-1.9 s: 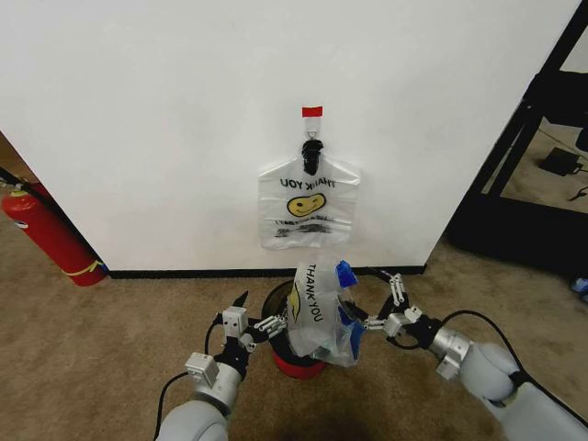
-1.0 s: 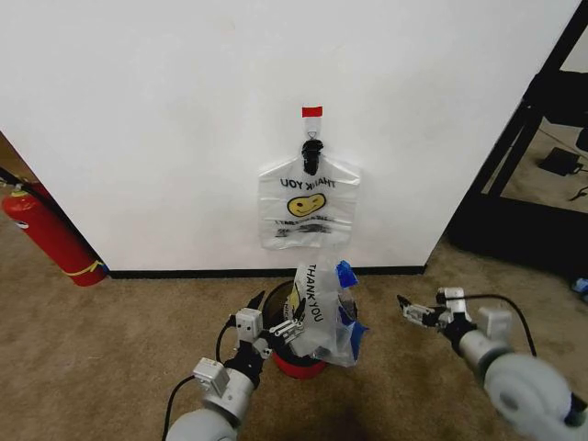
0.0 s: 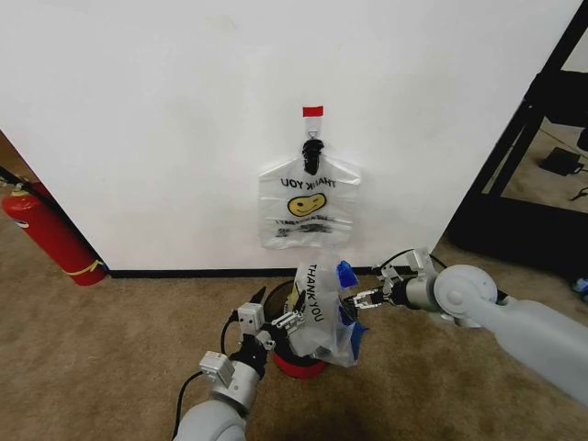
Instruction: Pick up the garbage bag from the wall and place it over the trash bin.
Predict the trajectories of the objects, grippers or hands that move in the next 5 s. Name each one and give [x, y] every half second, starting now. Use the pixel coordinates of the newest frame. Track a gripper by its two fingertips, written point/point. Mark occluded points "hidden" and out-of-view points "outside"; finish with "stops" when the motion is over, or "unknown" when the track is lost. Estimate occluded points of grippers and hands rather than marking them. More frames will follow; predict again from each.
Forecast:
clear plastic bag with blue tape: [322, 312] [322, 313] [323, 314] [323, 315] [329, 319] [327, 315] [319, 304] [319, 301] [321, 302] [322, 302] [321, 297]
black and red trash bin: [305, 327] [305, 327] [306, 327] [306, 327] [308, 329] [307, 324] [304, 313] [306, 311] [308, 311] [311, 311] [310, 306]
robot's left gripper: [267, 289]/[302, 292] [266, 288]/[302, 290] [262, 289]/[298, 291] [261, 288]/[297, 290] [262, 289]/[298, 291] [263, 285]/[300, 289] [290, 271]/[327, 281] [305, 289]/[332, 298] [321, 297]/[335, 302] [331, 303]/[331, 303] [293, 288]/[293, 288]
robot's right gripper: [372, 289]/[346, 297] [371, 294]/[344, 303] [364, 300]/[337, 308] [357, 312]/[341, 314] [353, 320]/[352, 320] [349, 313]/[349, 312] [340, 302]/[339, 302] [341, 301]/[341, 301] [345, 303]/[345, 303] [345, 303]/[345, 303] [347, 299]/[347, 299]

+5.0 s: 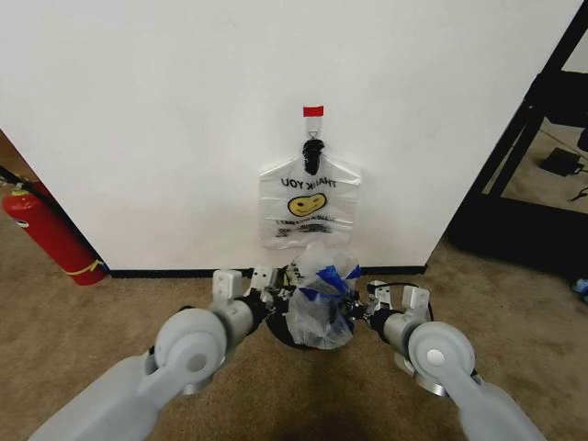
clear plastic bag with blue tape: [321, 297] [318, 296] [311, 295] [318, 296] [310, 297] stops
robot's left gripper: [293, 288]/[293, 288] [278, 299]/[278, 299] [264, 311]/[264, 311] [262, 295]/[276, 300] [254, 245]/[282, 275] [291, 251]/[300, 287] [315, 250]/[319, 284] [319, 260]/[317, 289] [325, 277]/[321, 292] [315, 270]/[307, 294] [323, 272]/[319, 286]

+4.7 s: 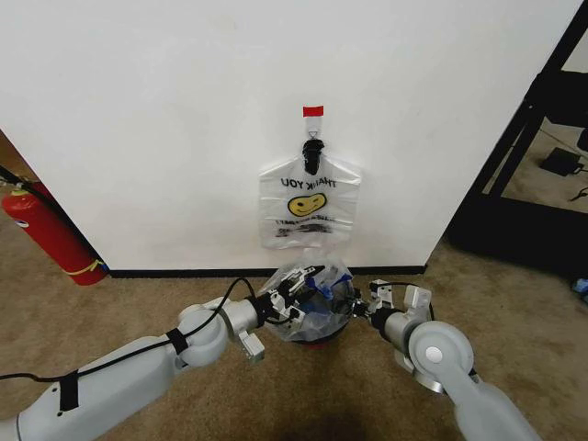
clear plastic bag with blue tape: [307, 297] [309, 298] [310, 300] [311, 302] [311, 307] [308, 309] [305, 311] [303, 304] [305, 300] stops
black and red trash bin: [309, 303] [307, 305] [306, 307] [303, 311] [300, 318] [297, 318] [294, 319] [297, 313] [301, 310] stops
robot's left gripper: [321, 266]/[315, 289] [322, 274]/[320, 282] [319, 278]/[319, 278] [323, 251]/[323, 251] [301, 251]/[301, 251] [278, 254]/[278, 254] [265, 257]/[269, 263] [228, 234]/[246, 251] [255, 279]/[289, 286] [286, 282]/[316, 308] [302, 289]/[325, 321]
robot's right gripper: [349, 297]/[348, 297] [348, 296]/[348, 296] [346, 299]/[346, 299] [343, 305]/[342, 305] [339, 306]/[338, 306] [335, 306]/[335, 306] [334, 305]/[334, 305] [335, 303]/[335, 303] [341, 299]/[341, 299] stops

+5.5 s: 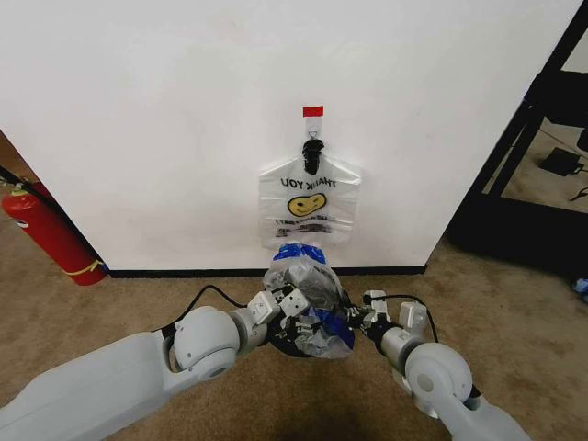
robot's left gripper: [304, 297]/[320, 320] [310, 312]/[315, 319] [304, 318]/[304, 318] [292, 342]/[293, 343] [294, 338]/[295, 338] [297, 301]/[310, 320] [287, 291]/[310, 324] [297, 299]/[314, 322] [302, 311]/[306, 317] [297, 321]/[298, 322] [292, 344]/[292, 344]

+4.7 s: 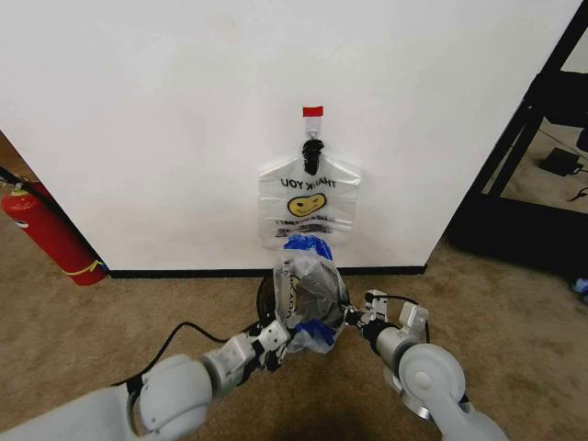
clear plastic bag with blue tape: [308, 294] [305, 300] [303, 305] [301, 309] [302, 311] [300, 312] [299, 312] [298, 313] [294, 314] [291, 315] [289, 318]
robot's left gripper: [294, 331]/[294, 331] [287, 354]/[287, 354] [277, 353]/[277, 354] [268, 339]/[269, 339] [252, 341]/[260, 352] [244, 305]/[269, 331] [246, 296]/[274, 317] [252, 299]/[265, 307] [256, 301]/[256, 301] [243, 298]/[243, 298] [244, 292]/[244, 292]
robot's right gripper: [342, 301]/[342, 301] [340, 303]/[340, 303] [335, 302]/[335, 302] [336, 306]/[336, 306] [339, 304]/[339, 304] [339, 304]/[339, 304] [337, 303]/[337, 303] [337, 305]/[336, 305] [334, 307]/[334, 307] [335, 308]/[335, 308] [331, 311]/[331, 311]

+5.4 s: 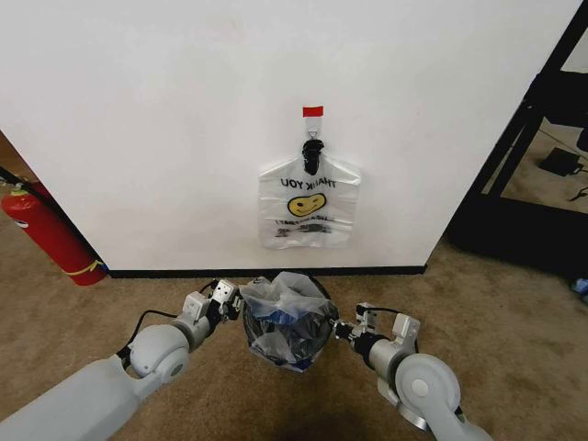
clear plastic bag with blue tape: [288, 321] [289, 318] [288, 316] [290, 315] [292, 315] [292, 316] [290, 321] [278, 329] [273, 335] [270, 336] [267, 337]
black and red trash bin: [288, 317] [290, 316] [290, 313] [291, 313] [292, 312] [292, 313] [289, 320] [279, 332] [273, 344] stops
robot's left gripper: [245, 289]/[245, 289] [240, 291]/[245, 295] [217, 284]/[235, 304] [246, 274]/[266, 306] [256, 275]/[271, 303] [269, 289]/[274, 299] [274, 282]/[274, 283] [265, 265]/[265, 265] [263, 269]/[263, 269] [252, 269]/[252, 269] [252, 276]/[252, 276]
robot's right gripper: [329, 316]/[329, 316] [329, 316]/[329, 316] [330, 312]/[330, 312] [333, 312]/[332, 312] [332, 312]/[332, 312] [332, 313]/[332, 313] [329, 318]/[329, 318] [320, 329]/[319, 329] [315, 330]/[314, 330] stops

